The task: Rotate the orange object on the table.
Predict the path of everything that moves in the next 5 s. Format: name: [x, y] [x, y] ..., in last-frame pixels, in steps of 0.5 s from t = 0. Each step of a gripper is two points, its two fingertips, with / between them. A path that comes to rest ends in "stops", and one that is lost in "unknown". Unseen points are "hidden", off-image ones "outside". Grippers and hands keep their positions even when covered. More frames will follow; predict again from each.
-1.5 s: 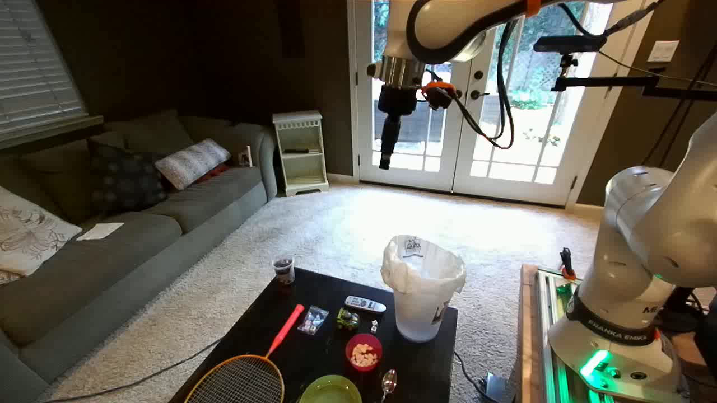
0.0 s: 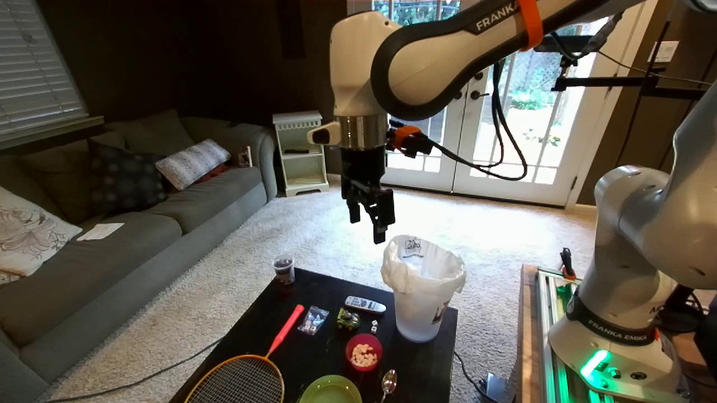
gripper: [356, 220]/[378, 239] [357, 259]/[386, 273] [355, 262]/[385, 277] [347, 307]/[383, 329] [356, 328]/[387, 355] [360, 335]/[389, 361] [365, 350]/[397, 376] [367, 390]/outside outside outside outside

